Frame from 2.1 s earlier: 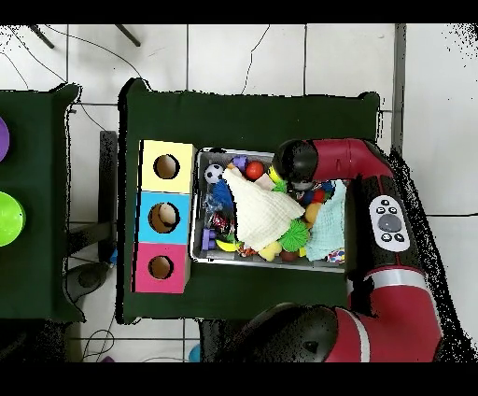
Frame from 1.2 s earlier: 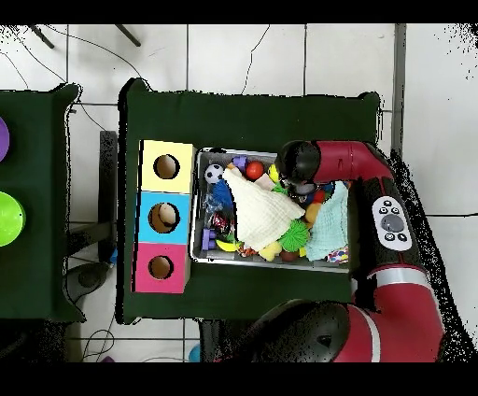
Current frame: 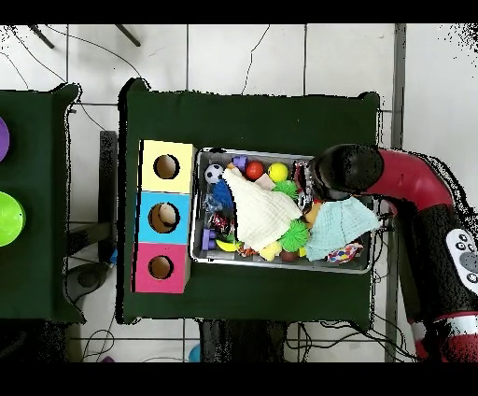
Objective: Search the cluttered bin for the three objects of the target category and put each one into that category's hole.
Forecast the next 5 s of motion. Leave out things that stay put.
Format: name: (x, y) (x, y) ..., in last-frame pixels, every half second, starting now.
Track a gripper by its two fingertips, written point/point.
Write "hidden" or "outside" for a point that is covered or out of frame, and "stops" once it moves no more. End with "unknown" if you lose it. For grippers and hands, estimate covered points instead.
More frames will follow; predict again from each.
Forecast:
multicoloured patterned packet: (302, 172) (279, 172) (235, 177) (191, 182) (171, 182) hidden hidden hidden hidden (155, 186) (155, 181)
gripper: (308, 175)/(308, 175) (284, 177)/(284, 177) (241, 188)/(241, 188) (191, 187)/(191, 187) (151, 194)/(151, 194) (138, 208)/(138, 208) (148, 203)/(148, 203) (161, 195)/(161, 195) (167, 187)/(167, 187) (171, 186)/(171, 186) (171, 182)/(171, 182)

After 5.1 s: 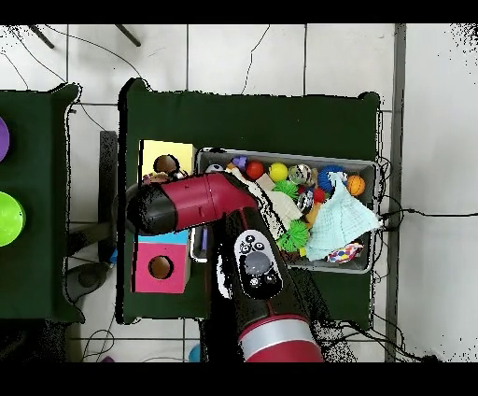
multicoloured patterned packet: (155, 180) (156, 172) (159, 168) (162, 169) (163, 168) stops
gripper: (171, 180)/(171, 180) (170, 170)/(170, 170) (174, 172)/(174, 172) (174, 175)/(174, 175) (174, 173)/(174, 173) (174, 170)/(174, 170) (168, 171)/(181, 163) stops

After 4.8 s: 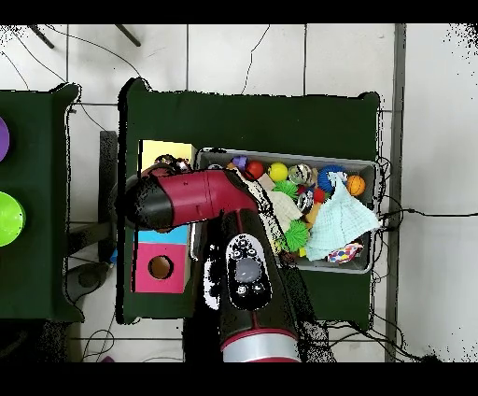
gripper: (168, 170)/(182, 162) (172, 167)/(186, 160) (168, 163)/(183, 157) (163, 162)/(179, 156) (163, 162)/(179, 156) (170, 159)/(172, 158) (171, 159)/(171, 159) (171, 159)/(171, 159) (172, 161)/(172, 161) (173, 168)/(173, 168) (173, 166)/(173, 166)

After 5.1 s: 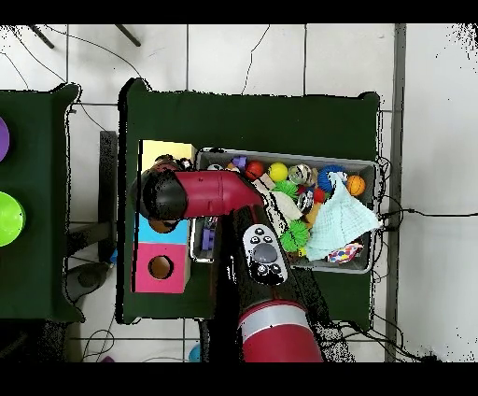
gripper: (173, 164)/(173, 164) (172, 161)/(172, 161) (172, 162)/(172, 162) (167, 161)/(167, 161) (170, 169)/(170, 169) (176, 174)/(176, 174) (203, 179)/(203, 179) (234, 179)/(234, 179) (248, 178)/(248, 178) (248, 183)/(257, 179) (246, 190)/(260, 184)

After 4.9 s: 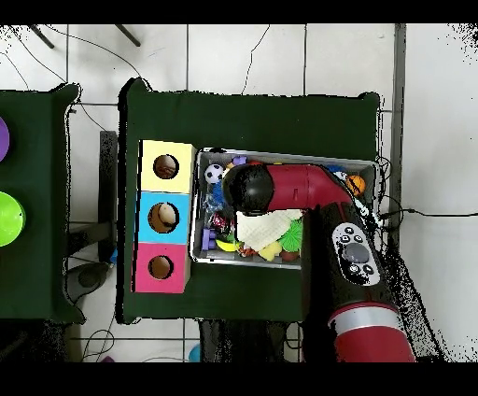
gripper: (246, 187)/(260, 182) (248, 191)/(262, 186) (251, 198)/(264, 193) (248, 203)/(262, 198) (249, 202)/(262, 197) (250, 200)/(262, 195) (257, 196)/(257, 196) (257, 196)/(257, 196) (257, 196)/(257, 196) (258, 194)/(258, 194) (269, 190)/(269, 190)

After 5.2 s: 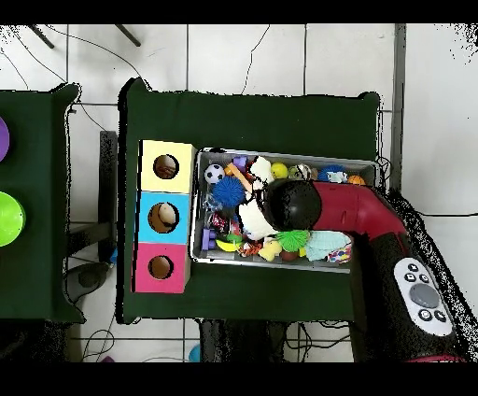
cream cloth: (264, 202) (274, 200) (311, 214) (319, 216) (318, 215) stops
gripper: (277, 192)/(277, 192) (301, 198)/(301, 198) (341, 220)/(341, 220) (345, 222)/(345, 222) (330, 215)/(330, 215) (322, 214)/(336, 209) (318, 210)/(332, 205) (309, 198)/(323, 192) (285, 181)/(299, 175) (261, 177)/(275, 170) (250, 183)/(264, 176)

